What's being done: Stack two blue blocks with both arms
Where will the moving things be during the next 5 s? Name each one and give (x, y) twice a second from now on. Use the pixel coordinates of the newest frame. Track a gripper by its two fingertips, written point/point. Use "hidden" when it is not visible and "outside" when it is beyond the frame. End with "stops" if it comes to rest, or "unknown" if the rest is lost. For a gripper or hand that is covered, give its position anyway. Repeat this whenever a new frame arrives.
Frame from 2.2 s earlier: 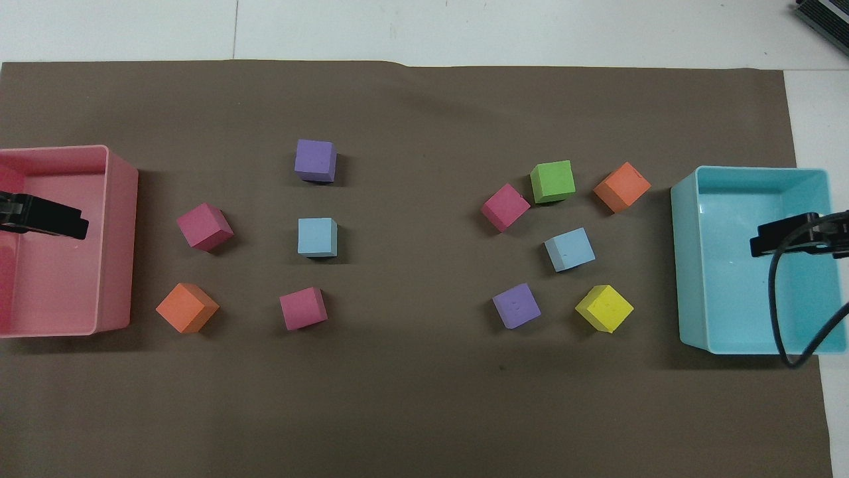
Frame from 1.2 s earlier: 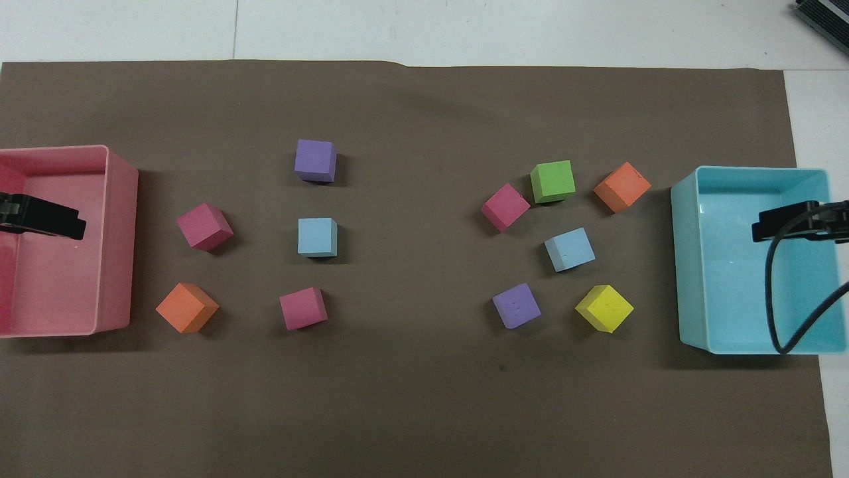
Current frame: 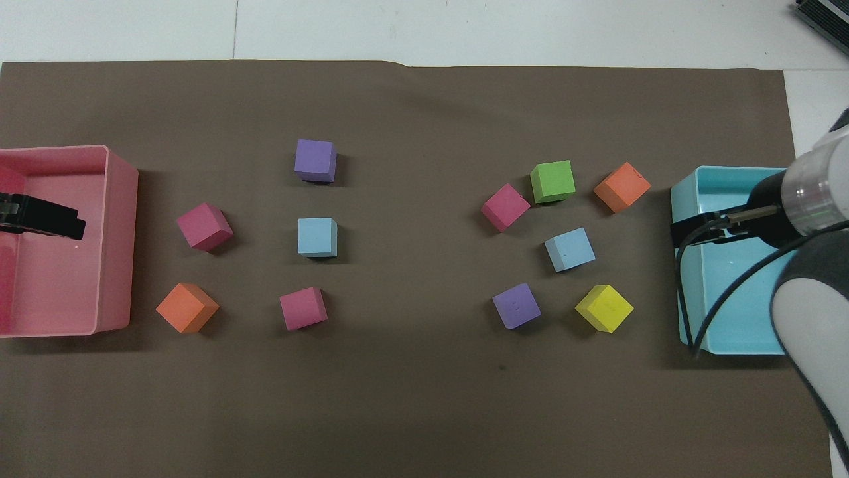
light blue block: (570, 250) (570, 250) (570, 250) (570, 250) (570, 250) (570, 250) (576, 239) (585, 231) (587, 239) (540, 245) (497, 246)
robot's right gripper: (747, 228)/(678, 238) (669, 228)/(616, 249) (631, 232)/(586, 257) (598, 242)/(558, 266) (589, 245)/(551, 269) (588, 248)/(552, 270) (582, 251)/(558, 264) (600, 236)/(574, 245) (611, 252)/(582, 259) (555, 257)/(525, 264) (495, 261)/(464, 266)

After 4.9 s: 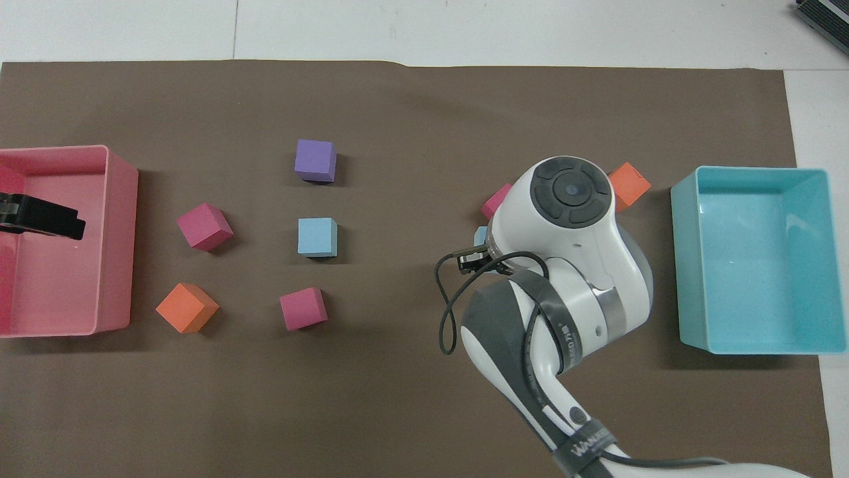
light blue block: (497, 246) hidden hidden hidden hidden hidden hidden (395, 260) stops
robot's left gripper: (80, 229)/(2, 221) (80, 229)/(2, 221) (80, 229)/(2, 221) (80, 229)/(2, 221) (80, 229)/(2, 221) (80, 229)/(2, 221) (89, 233)/(11, 224) (89, 234)/(11, 224) (131, 221)/(56, 211) (198, 216)/(132, 208) (260, 214)/(202, 209)
robot's right gripper: (508, 261)/(478, 266) (450, 256)/(420, 259) (410, 256)/(382, 259) (408, 261)/(381, 265) (411, 264)/(384, 270) (414, 265)/(376, 274) (423, 252)/(375, 262) (466, 230)/(415, 236) (474, 250)/(429, 251) (464, 256)/(430, 253) (442, 259)/(440, 259)

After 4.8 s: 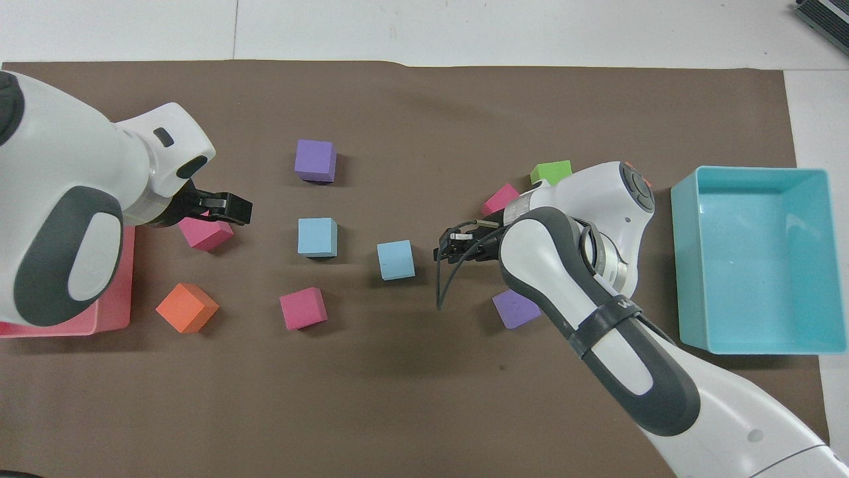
light blue block: (317, 238) (317, 238) (317, 238) (317, 238) (317, 238) (317, 238) (316, 237) (315, 232) (334, 228) (380, 243) (388, 248)
robot's left gripper: (240, 215)/(179, 209) (305, 214)/(252, 212) (329, 220)/(279, 218) (334, 227)/(287, 225) (344, 231)/(298, 231) (342, 232)/(296, 233) (334, 232)/(304, 233) (328, 225)/(300, 227) (348, 217)/(318, 223) (395, 234)/(365, 239) (404, 238)/(374, 243)

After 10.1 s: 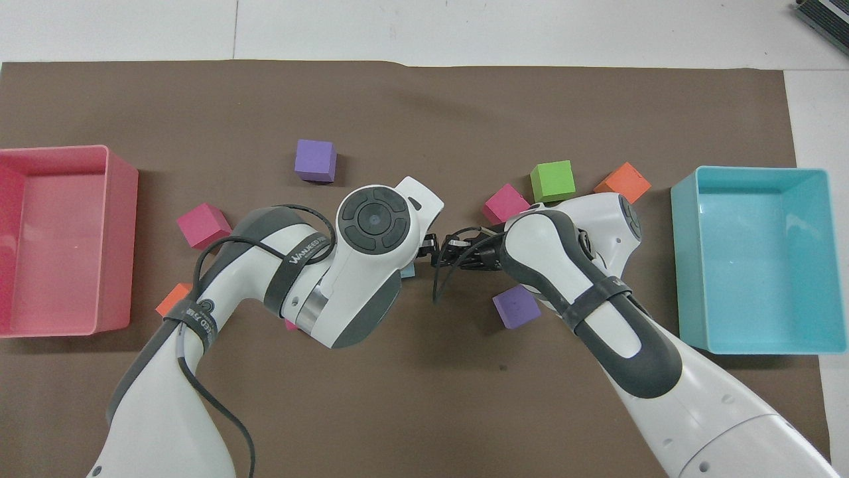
robot's left gripper: (417, 247)/(368, 253) (417, 247)/(368, 253) (414, 248)/(373, 256) (408, 249)/(380, 255) (407, 249)/(379, 257) (407, 249)/(380, 258) (417, 245)/(369, 259) (369, 239)/(314, 248) (247, 233)/(184, 232) (131, 225)/(60, 220) (85, 226)/(7, 221)
robot's right gripper: (434, 261)/(434, 261) (434, 261)/(434, 261) (434, 261)/(434, 261) (435, 258)/(435, 258) (435, 258)/(435, 258) (435, 258)/(435, 258) (435, 259)/(434, 259) (436, 259)/(436, 259) (471, 247)/(464, 245) (576, 230)/(525, 233) (699, 202)/(633, 201)

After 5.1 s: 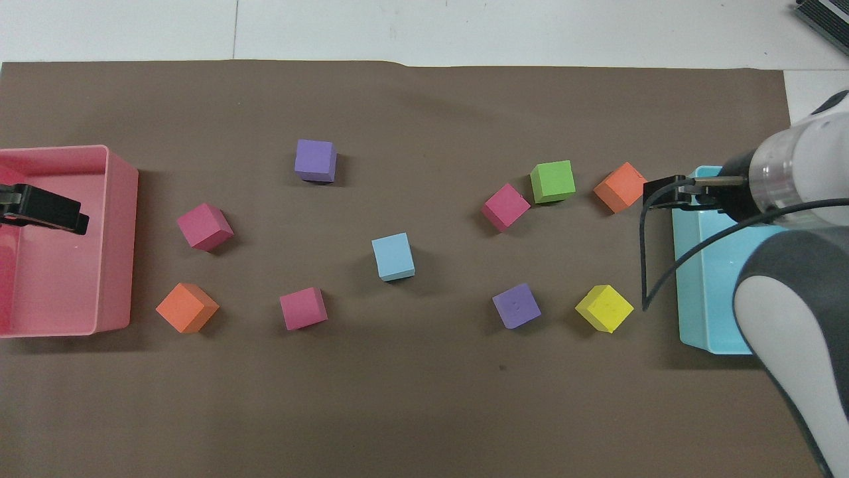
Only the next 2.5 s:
robot's left gripper: (84, 225)/(6, 219) (78, 231)/outside (70, 230)/outside (68, 242)/outside (68, 248)/outside (68, 241)/outside
robot's right gripper: (719, 204)/(651, 201) (814, 230)/(736, 221) (839, 248)/(763, 242) outside/(771, 252) stops

